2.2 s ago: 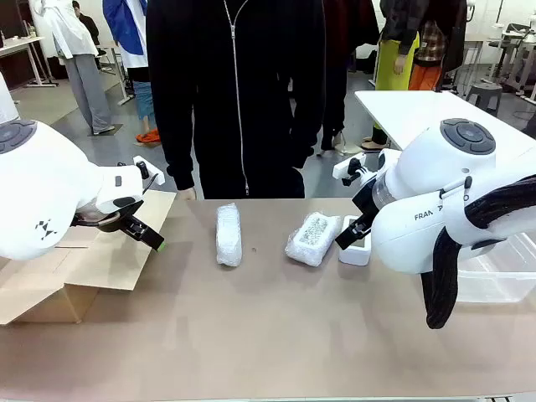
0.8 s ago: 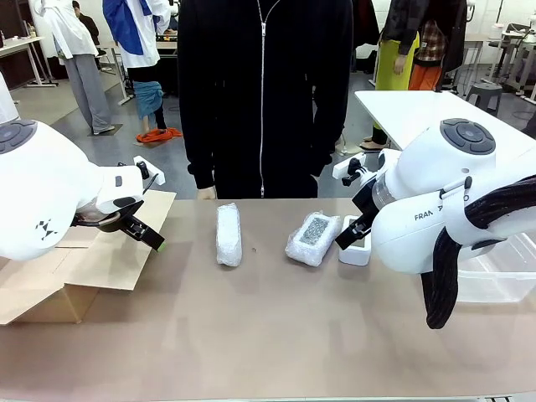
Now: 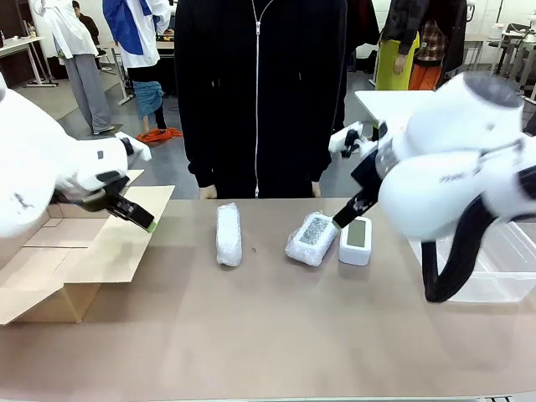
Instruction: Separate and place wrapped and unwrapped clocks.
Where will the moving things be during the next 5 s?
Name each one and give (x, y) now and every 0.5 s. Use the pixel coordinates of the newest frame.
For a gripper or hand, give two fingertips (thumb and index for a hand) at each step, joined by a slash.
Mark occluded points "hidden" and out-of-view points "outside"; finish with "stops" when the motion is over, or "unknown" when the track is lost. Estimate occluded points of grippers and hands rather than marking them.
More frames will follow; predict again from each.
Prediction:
hand on the left: (215, 201)/(210, 208) (216, 201)/(211, 208) (214, 199)/(208, 206) (226, 144)/(221, 155) (236, 112)/(229, 130) (239, 158)/(220, 192) (241, 157)/(222, 192) (246, 156)/(226, 191) (250, 155)/(229, 189) stops
robot's left gripper: (149, 227)/(119, 212) (103, 207)/(82, 193) (83, 207)/(72, 186) (83, 207)/(71, 186) (83, 207)/(71, 186) (83, 207)/(71, 186) (83, 207)/(71, 186) (83, 207)/(71, 186) (130, 196)/(103, 183) (189, 194)/(142, 195) (201, 193)/(154, 197)
robot's right gripper: (364, 200)/(337, 222) (393, 164)/(375, 188) (396, 170)/(390, 195) (401, 169)/(395, 194) stops

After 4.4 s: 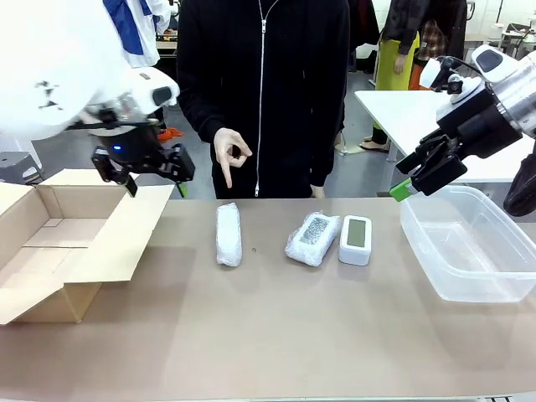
narrow white bubble-wrapped clock: (229, 235) (229, 235) (229, 235) (229, 235) (229, 235) (229, 235) (229, 235) (228, 236) (228, 236) (229, 230) (227, 201)
hand on the left: (250, 154)/(229, 188) (250, 155)/(230, 189) (249, 156)/(230, 190) (249, 157)/(230, 190) (248, 158)/(230, 190) (244, 161)/(227, 190) (234, 168)/(220, 187) (216, 190)/(210, 200) (211, 199)/(206, 205) stops
robot's left gripper: (180, 193)/(135, 191) (201, 195)/(155, 199) (213, 193)/(168, 200) (244, 210)/(205, 221) (249, 212)/(212, 224) (242, 219)/(206, 228) (243, 223)/(208, 231) (242, 228)/(212, 235) (234, 231)/(218, 235) (237, 228)/(218, 232) (238, 191)/(214, 195)

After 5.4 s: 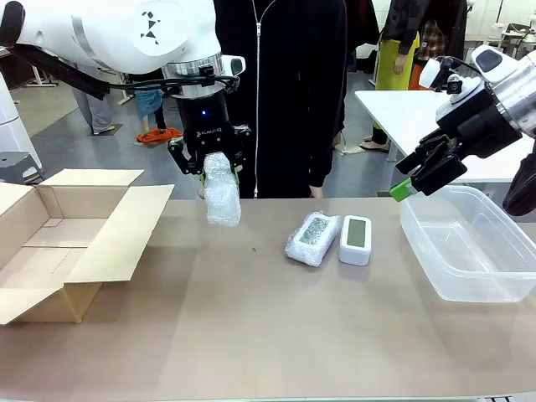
narrow white bubble-wrapped clock: (221, 188) (223, 190) (223, 190) (209, 187) (145, 175) (93, 188) (75, 202) (79, 219) (82, 235) stops
robot's left gripper: (234, 182)/(208, 188) (235, 183)/(210, 189) (236, 183)/(210, 189) (235, 183)/(209, 188) (150, 167)/(124, 172) (87, 176)/(62, 180) (87, 203)/(64, 208) (94, 206)/(58, 215) (95, 205)/(55, 215) (92, 187)/(51, 199) (64, 153)/(13, 163)

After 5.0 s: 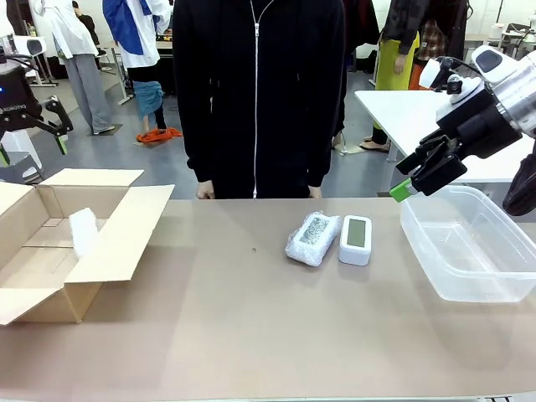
hand on the left: (214, 199)/(209, 203) (213, 199)/(208, 203) (213, 199)/(208, 203) (213, 199)/(208, 203) (213, 199)/(208, 203) (213, 199)/(208, 203) (213, 199)/(208, 203) (214, 199)/(209, 203) (214, 199)/(208, 203) (256, 102)/(248, 106) (283, 152)/(285, 183)
robot's left gripper: (64, 153)/(13, 163) (64, 157)/(12, 166) (63, 154)/(11, 164) (63, 154)/(11, 164) (96, 143)/(48, 152) (158, 167)/(128, 160) (159, 190)/(158, 172) (144, 187)/(149, 172) stops

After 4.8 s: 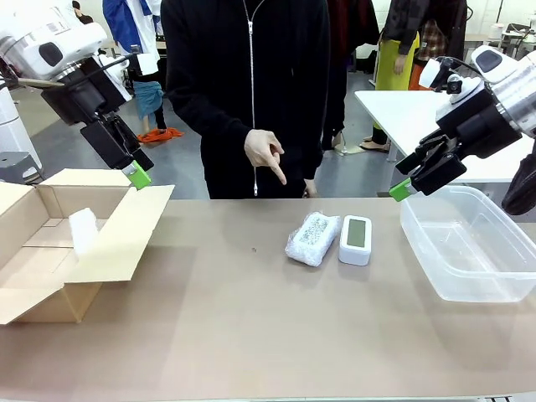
robot's left gripper: (146, 186)/(150, 171) (146, 186)/(150, 171) (146, 186)/(150, 171) (148, 185)/(151, 170) (267, 165)/(247, 156) (316, 179)/(284, 168) (315, 181)/(284, 169) (315, 201)/(285, 188) (325, 223)/(295, 209) (326, 231)/(297, 218) (326, 237)/(298, 224)

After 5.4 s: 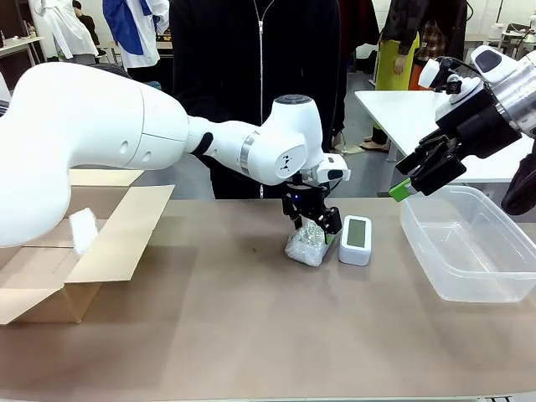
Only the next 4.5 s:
bubble-wrapped clock with grey display: (313, 239) (313, 239) (312, 239) (303, 217) (266, 181) (264, 185) (266, 182) (257, 177) (248, 172) (149, 172)
hand on the left: (282, 152)/(286, 178) (282, 152)/(286, 178) (271, 146)/(276, 166) (223, 140)/(218, 151) (214, 197)/(208, 201) stops
robot's left gripper: (328, 241)/(299, 229) (327, 242)/(302, 231) (321, 240)/(308, 234) (321, 217)/(297, 208) (287, 182)/(257, 175) (280, 183)/(249, 177) (284, 180)/(253, 175) (284, 180)/(253, 175) (268, 170)/(236, 168) (159, 156)/(124, 165)

